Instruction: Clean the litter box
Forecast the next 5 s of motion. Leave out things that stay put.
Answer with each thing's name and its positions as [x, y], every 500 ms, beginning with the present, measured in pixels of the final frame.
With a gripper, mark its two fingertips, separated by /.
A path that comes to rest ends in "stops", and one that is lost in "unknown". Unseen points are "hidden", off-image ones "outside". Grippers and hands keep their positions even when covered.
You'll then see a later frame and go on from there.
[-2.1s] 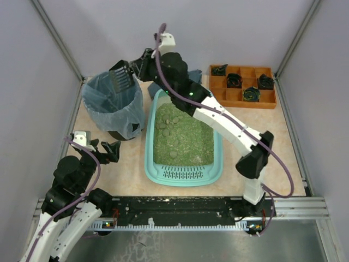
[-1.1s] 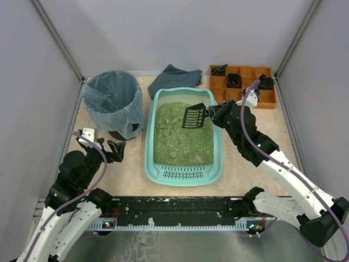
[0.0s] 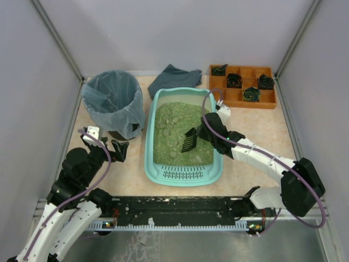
black slotted litter scoop: [190, 139] [179, 140] [175, 143] [181, 138] [189, 132] [198, 127] [197, 125] [195, 122] [193, 119] [191, 120] [190, 119]
round green litter clump: [175, 143] hidden hidden hidden hidden hidden [190, 129] [189, 126] [187, 124] [184, 126] [181, 124]
robot's right gripper: [198, 129]/[199, 129] [179, 133]/[180, 134] [183, 136]/[184, 137] [193, 132]/[193, 133] [208, 127]/[208, 128] [214, 125]/[214, 126] [215, 122]/[215, 122] [215, 116]/[215, 117] [209, 115]/[209, 115] [211, 115]/[211, 116] [208, 114]/[208, 115]

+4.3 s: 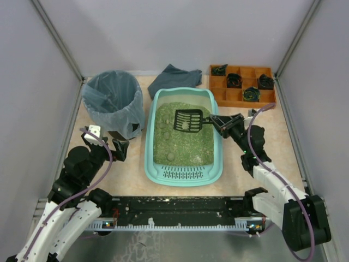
black slotted litter scoop: [192, 121] [191, 120] [187, 111] [179, 97] [161, 79] [141, 72] [126, 73] [123, 74] [121, 70] [123, 70] [162, 78]
round green litter clump: [185, 126] [182, 126] [178, 117] [170, 102] [152, 85] [134, 79] [120, 82] [116, 108] hidden hidden hidden
robot's right gripper: [211, 115]/[211, 116] [206, 115]/[206, 115] [204, 106]/[204, 107] [205, 95]/[205, 96] [180, 74]/[181, 75] [157, 66]/[158, 66] [136, 66]/[137, 66] [125, 65]/[126, 65] [122, 63]/[123, 63] [127, 61]/[128, 61] [174, 65]/[175, 65]

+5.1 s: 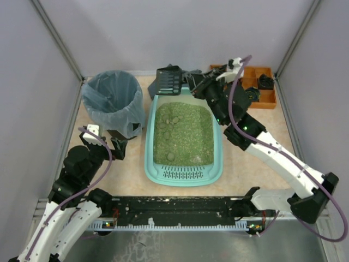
black slotted litter scoop: [172, 80] [195, 113] [197, 123] [187, 121] [175, 118] [177, 121] [182, 124] [188, 122] [191, 122] stops
round green litter clump: [176, 120] [176, 120] [176, 120] [173, 118] [171, 117] [173, 119] [178, 122] [183, 120] [186, 119] stops
robot's right gripper: [187, 73]/[188, 73] [206, 106]/[207, 106] [204, 112]/[205, 112] [197, 112]/[198, 112] [181, 109]/[182, 110] [186, 114]/[187, 115] [197, 114]/[197, 115] [206, 117]/[207, 117] [209, 118]/[209, 119] stops

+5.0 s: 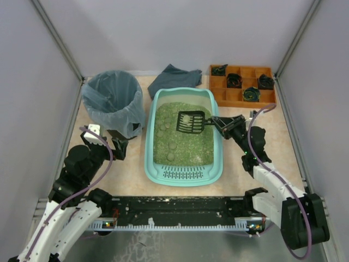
black slotted litter scoop: [194, 122] [190, 123] [191, 124] [190, 121] [180, 106] [170, 91] [150, 78] [133, 73] [123, 72] [119, 75] [120, 77]
round green litter clump: [186, 118] [188, 118] [190, 122] [189, 121] [179, 107] [169, 92] [149, 79] [131, 76] [117, 81] [115, 87] hidden
robot's right gripper: [211, 117]/[212, 118] [211, 117]/[211, 118] [210, 118]/[210, 119] [210, 118]/[210, 118] [211, 105]/[211, 105] [190, 86]/[190, 87] [169, 73]/[170, 74] [148, 67]/[148, 68] [133, 64]/[134, 64] [120, 66]/[122, 65] [120, 68]/[121, 68]

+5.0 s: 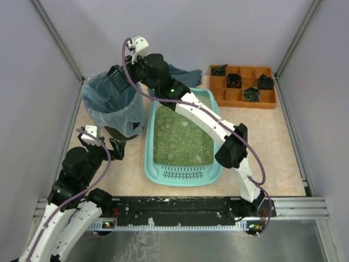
black slotted litter scoop: [121, 77] [121, 79] [147, 82] [182, 105] [194, 125] [188, 128] [180, 126] [171, 124] [172, 126] [178, 125] [189, 126]
round green litter clump: [167, 126] [167, 126] [167, 126] [167, 126] [167, 126] [167, 126] [167, 124] [167, 123] [170, 124] [178, 122] [187, 122]
robot's right gripper: [120, 68]/[121, 68] [120, 69]/[122, 68] [155, 62]/[157, 62] [195, 97]/[196, 98] [204, 116]/[205, 117] [200, 120]/[201, 121] [189, 120]/[190, 121] [179, 117]/[180, 117] [184, 120]/[184, 120] [193, 117]/[193, 118] [211, 119]/[212, 119]

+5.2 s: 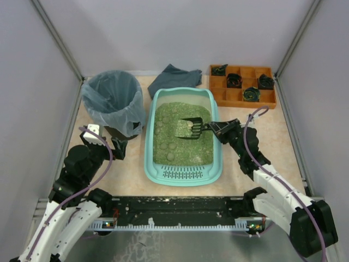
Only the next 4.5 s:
black slotted litter scoop: [193, 128] [196, 126] [193, 125] [190, 125] [192, 121] [186, 122] [187, 118] [184, 107] [170, 99] [156, 84]
round green litter clump: [190, 124] [192, 120] [188, 120] [186, 120] [187, 119] [182, 117] [181, 115] [178, 104] [163, 97] [149, 83]
robot's right gripper: [210, 122]/[210, 123] [213, 121]/[214, 122] [209, 121]/[209, 122] [209, 119]/[209, 120] [209, 116]/[209, 117] [204, 116]/[204, 117] [206, 115]/[206, 115] [205, 100]/[205, 101] [189, 92]/[190, 93] [173, 77]/[174, 77]

